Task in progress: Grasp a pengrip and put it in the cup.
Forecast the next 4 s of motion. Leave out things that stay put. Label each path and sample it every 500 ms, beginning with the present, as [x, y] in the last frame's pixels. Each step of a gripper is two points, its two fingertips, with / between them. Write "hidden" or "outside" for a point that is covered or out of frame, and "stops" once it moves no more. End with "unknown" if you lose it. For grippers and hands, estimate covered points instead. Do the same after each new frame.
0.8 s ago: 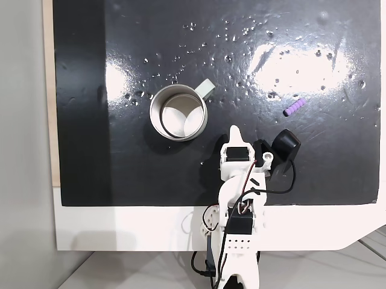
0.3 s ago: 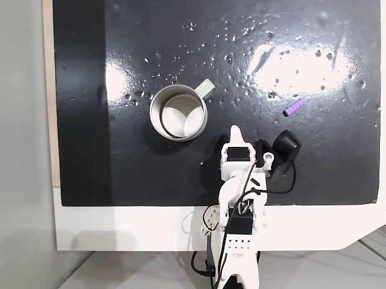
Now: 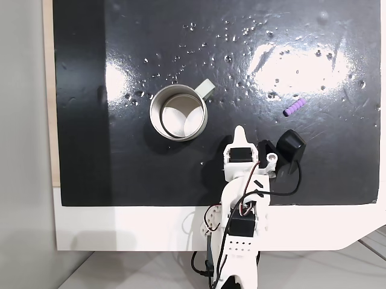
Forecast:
gripper: [244, 128]/[244, 128] [265, 136]/[265, 136] [299, 121]/[298, 116] [304, 114]/[297, 95] [298, 114]/[290, 97] [298, 116]/[295, 110] [295, 118]/[294, 117] [247, 118]/[246, 117] [197, 112]/[197, 111]

